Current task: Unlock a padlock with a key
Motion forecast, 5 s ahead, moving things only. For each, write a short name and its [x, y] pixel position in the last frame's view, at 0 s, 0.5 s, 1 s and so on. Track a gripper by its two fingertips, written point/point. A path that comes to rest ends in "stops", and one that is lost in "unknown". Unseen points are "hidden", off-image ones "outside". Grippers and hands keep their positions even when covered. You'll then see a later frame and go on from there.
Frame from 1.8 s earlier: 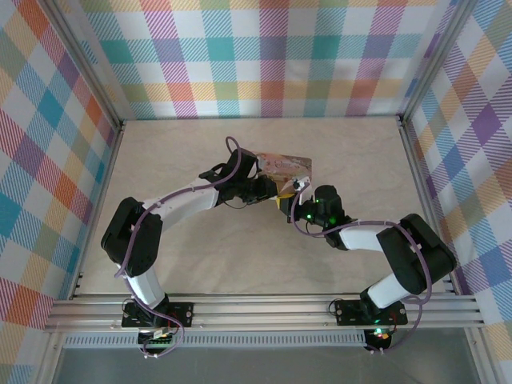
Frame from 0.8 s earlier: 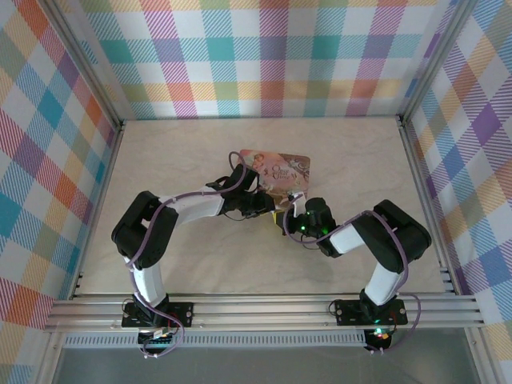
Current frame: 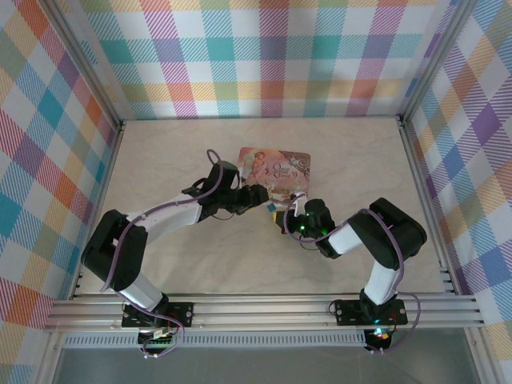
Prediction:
pink illustrated tin box: [274, 175] [274, 175] [274, 174] [274, 174] [275, 173] [276, 172] [277, 171] [278, 170] [277, 168] stops
robot's left gripper: [257, 201]/[269, 196] [255, 209]/[263, 201] [261, 209]/[267, 200] [266, 212]/[271, 204] [266, 208]/[270, 201] [268, 201]/[271, 195] [272, 198]/[273, 196] [272, 197]/[273, 195] [272, 195]/[273, 193] stops
robot's right gripper: [277, 211]/[277, 211] [276, 211]/[276, 211] [273, 210]/[274, 210] [273, 210]/[273, 210] [273, 209]/[273, 209] [273, 208]/[273, 208] [273, 208]/[273, 208] [273, 205]/[273, 205] [274, 201]/[275, 201] [276, 200]/[276, 200] [277, 198]/[277, 198]

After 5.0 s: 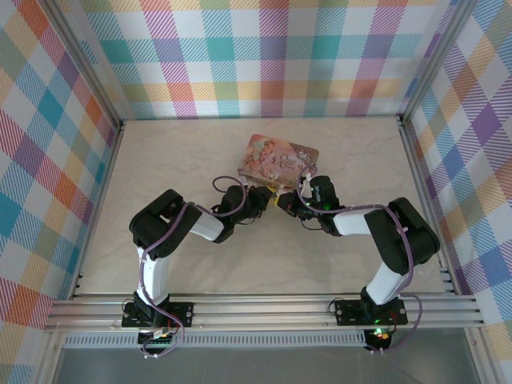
small metal padlock: [273, 191] [274, 190] [276, 192] [277, 194] [277, 195] [277, 195] [277, 195] [277, 195] [278, 195] [279, 196] [281, 198]
small key with blue tag: [275, 199] [278, 198] [280, 200] [282, 202] [282, 203] [281, 203] [281, 203] [282, 203] stops
robot's left gripper: [274, 192]/[275, 190] [276, 191]/[276, 190] [279, 195]/[280, 194] [279, 196]/[280, 195] [279, 196]/[280, 195] [278, 196]/[279, 194] [276, 195]/[277, 193] [277, 195]/[278, 194] [279, 196]/[280, 195] [278, 196]/[279, 194] [283, 199]/[283, 198]
robot's right gripper: [277, 198]/[277, 198] [279, 197]/[279, 197] [284, 201]/[284, 201] [284, 201]/[285, 201] [284, 201]/[285, 201] [284, 200]/[284, 201] [280, 200]/[280, 200] [282, 200]/[283, 200] [284, 202]/[284, 202] [283, 200]/[284, 201] [284, 199]/[288, 202]

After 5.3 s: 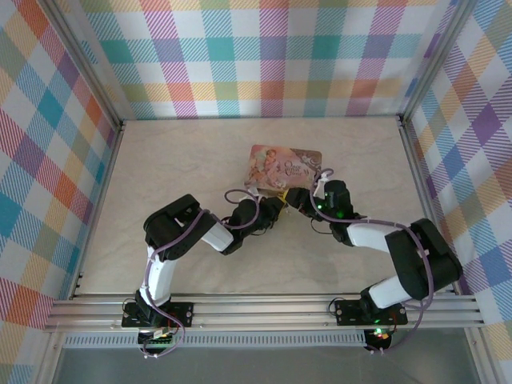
robot's right gripper: [286, 192]/[293, 196] [293, 204]/[302, 209] [293, 213]/[299, 217] [290, 212]/[294, 215] [290, 212]/[293, 215] [291, 212]/[292, 212] [290, 209]/[291, 209] [292, 208]/[292, 208] [291, 207]/[292, 207] [289, 204]/[290, 205] [292, 197]/[298, 201]

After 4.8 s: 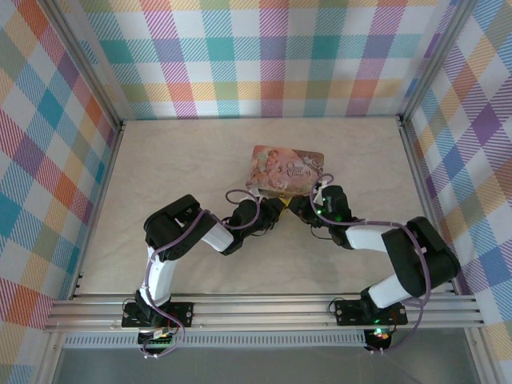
robot's right gripper: [289, 200]/[293, 203] [299, 200]/[311, 202] [293, 207]/[309, 191] [291, 228]/[298, 208] [290, 217]/[293, 208] [289, 210]/[290, 207] [289, 208]/[289, 207] [289, 207]/[289, 207] [288, 207]/[288, 207] [287, 207]/[288, 207] [292, 212]/[292, 212]

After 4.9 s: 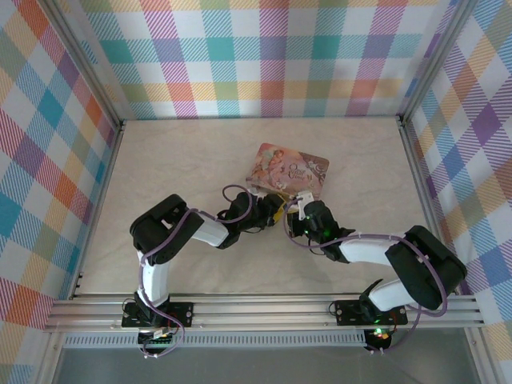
pink illustrated tin box: [286, 175] [286, 176] [286, 178] [286, 178] [286, 176] [277, 174] [269, 176] stops
robot's left gripper: [282, 207]/[286, 199] [275, 208]/[282, 197] [251, 188]/[267, 179] [230, 172]/[249, 165] [242, 175]/[258, 171] [241, 187]/[253, 184] [233, 194]/[247, 191] [252, 172]/[262, 169] [262, 181]/[270, 179] stops
robot's right gripper: [291, 211]/[291, 211] [293, 213]/[293, 213] [294, 218]/[294, 218] [294, 211]/[303, 212] [292, 199]/[307, 202] [290, 186]/[305, 188] [287, 184]/[301, 184] [285, 192]/[297, 191] [278, 195]/[288, 194] [276, 194]/[283, 194] [275, 196]/[280, 196]

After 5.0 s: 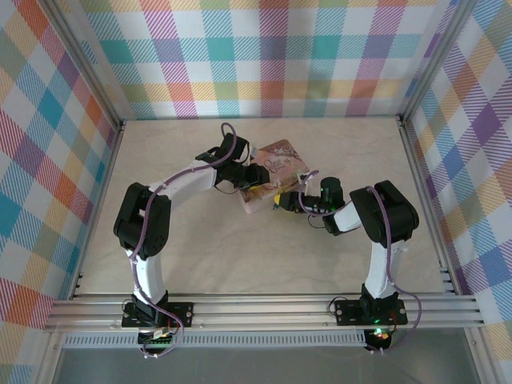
pink illustrated tin box: [268, 176] [267, 176] [266, 176] [266, 178] [262, 180] stops
small metal padlock: [279, 196] [278, 198] [279, 198] [280, 199] [283, 198] [284, 196] [286, 193] [293, 189] [300, 185] [303, 190] [303, 211]
small key with blue tag: [275, 206] [277, 209] [277, 209] [278, 209] [280, 207] [280, 204] [282, 202] [289, 197] [295, 193] [300, 200] [301, 221]
robot's left gripper: [261, 181]/[269, 179] [261, 181]/[269, 179] [260, 182]/[268, 180] [261, 185]/[268, 183] [263, 189]/[270, 186] [263, 188]/[271, 186] [263, 188]/[272, 185] [263, 187]/[273, 184] [260, 188]/[273, 184] [239, 175]/[257, 170] [199, 163]/[225, 157]
robot's right gripper: [275, 196]/[280, 196] [277, 198]/[279, 198] [279, 199]/[280, 199] [283, 198]/[283, 198] [286, 195]/[286, 195] [287, 193]/[287, 193] [287, 191]/[287, 191] [288, 190]/[288, 190] [303, 183]/[303, 183] [305, 180]/[305, 180] [305, 214]/[306, 214]

